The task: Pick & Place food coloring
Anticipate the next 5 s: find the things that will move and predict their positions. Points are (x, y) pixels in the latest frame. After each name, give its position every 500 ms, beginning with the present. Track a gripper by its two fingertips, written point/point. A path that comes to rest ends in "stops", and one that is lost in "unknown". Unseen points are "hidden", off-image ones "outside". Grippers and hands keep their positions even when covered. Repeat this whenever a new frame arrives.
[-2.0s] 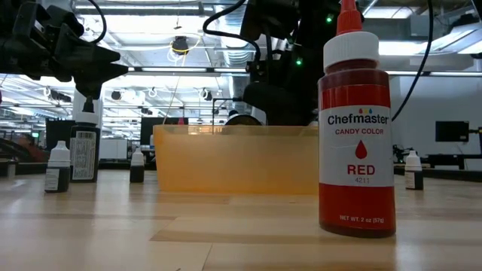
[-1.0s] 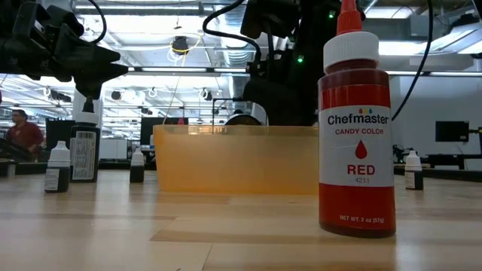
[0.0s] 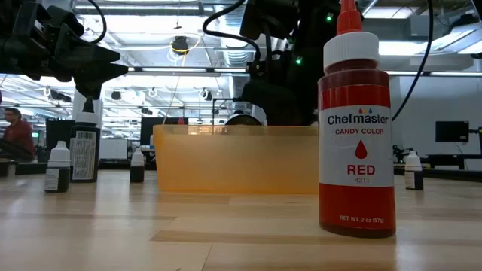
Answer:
robot's right gripper: (271, 150)/(281, 147) (271, 150)/(282, 147) (268, 151)/(283, 147) (264, 139)/(280, 136) (266, 93)/(281, 89) (290, 61)/(303, 58) (272, 39)/(287, 43) (246, 83)/(263, 85) (255, 124)/(271, 122) (270, 147)/(285, 142) (268, 148)/(283, 142)

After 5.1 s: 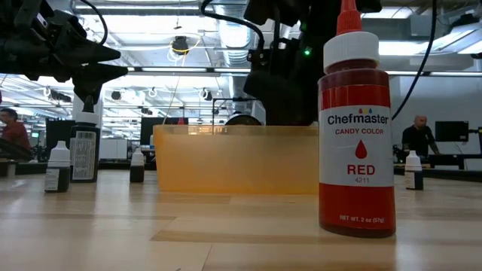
robot's left gripper: (127, 72)/(120, 59) (127, 72)/(120, 59) (127, 72)/(120, 59) (127, 73)/(121, 59) (129, 63)/(124, 48) (132, 72)/(129, 58) (141, 70)/(140, 57) (163, 79)/(167, 72) (178, 109)/(182, 106) (175, 129)/(180, 128) (178, 142)/(183, 141)
robot's right gripper: (268, 148)/(284, 143) (272, 148)/(287, 143) (294, 52)/(305, 62) (364, 27)/(373, 38) (402, 68)/(412, 75) (360, 58)/(366, 65) (355, 31)/(357, 43) (357, 44)/(359, 56) (357, 55)/(359, 66) stops

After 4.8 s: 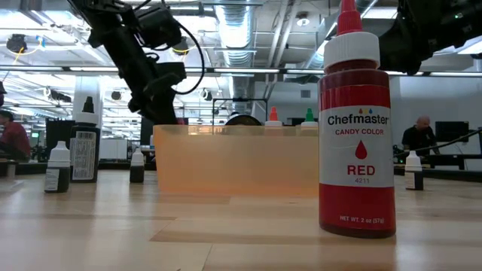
pink-capped food coloring bottle: (182, 146) (196, 146) stops
robot's left gripper: (173, 133)/(178, 132) (178, 147)/(183, 147) (181, 144)/(186, 143) (184, 142)/(188, 142) (183, 143)/(188, 142) (181, 142)/(188, 142) (186, 140)/(193, 139) (191, 136)/(197, 136) (189, 136)/(196, 137) (198, 151)/(206, 151) (197, 158)/(204, 159)

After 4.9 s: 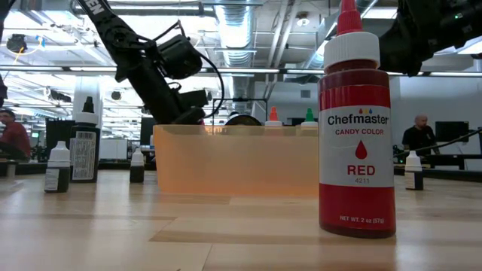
pink-capped food coloring bottle: (200, 146) hidden hidden hidden (200, 119) (205, 95) (221, 73) (243, 87) (247, 103) (250, 123) (251, 139)
robot's left gripper: (197, 158)/(204, 159) (201, 154)/(208, 155) (203, 153)/(208, 154) (203, 152)/(209, 152) (203, 130)/(210, 129) (203, 99)/(209, 93) (216, 56)/(223, 48) (243, 89)/(253, 84) (241, 101)/(254, 97) (245, 130)/(258, 127) (246, 128)/(260, 126)
robot's right gripper: (357, 57)/(359, 68) (358, 58)/(360, 69) (358, 58)/(360, 69) (358, 58)/(360, 69) (358, 58)/(360, 69) (358, 58)/(360, 69) (358, 59)/(360, 69) (358, 62)/(360, 72) (359, 65)/(361, 74) (361, 69)/(363, 77) (363, 73)/(364, 80)

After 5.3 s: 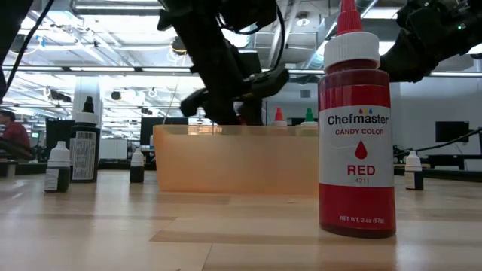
pink-capped food coloring bottle: (251, 143) hidden hidden hidden hidden hidden hidden hidden hidden hidden (264, 144)
orange-capped food coloring bottle: (279, 143) (283, 143) (288, 144) (292, 144) stops
robot's left gripper: (247, 138)/(261, 137) (250, 150)/(263, 150) (256, 154)/(270, 154) (265, 153)/(282, 151) (263, 154)/(282, 153) (260, 150)/(278, 152) (260, 150)/(277, 152) (264, 142)/(281, 144) (244, 127)/(260, 130) (250, 121)/(266, 124) (228, 83)/(242, 87)

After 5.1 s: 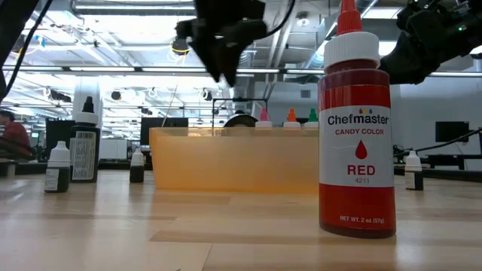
robot's left gripper: (215, 81)/(227, 87) (180, 65)/(191, 72) (135, 60)/(148, 58) (84, 59)/(98, 50) (83, 60)/(96, 51) (85, 60)/(100, 52) (89, 65)/(106, 58) (81, 79)/(100, 76) (86, 81)/(104, 78) (82, 82)/(103, 78) (67, 96)/(98, 92)
robot's right gripper: (364, 76)/(366, 83) (364, 76)/(366, 83) (364, 76)/(366, 83) (364, 77)/(366, 84) (366, 75)/(367, 81) (395, 45)/(386, 60) (407, 49)/(394, 67) (405, 53)/(392, 72) stops

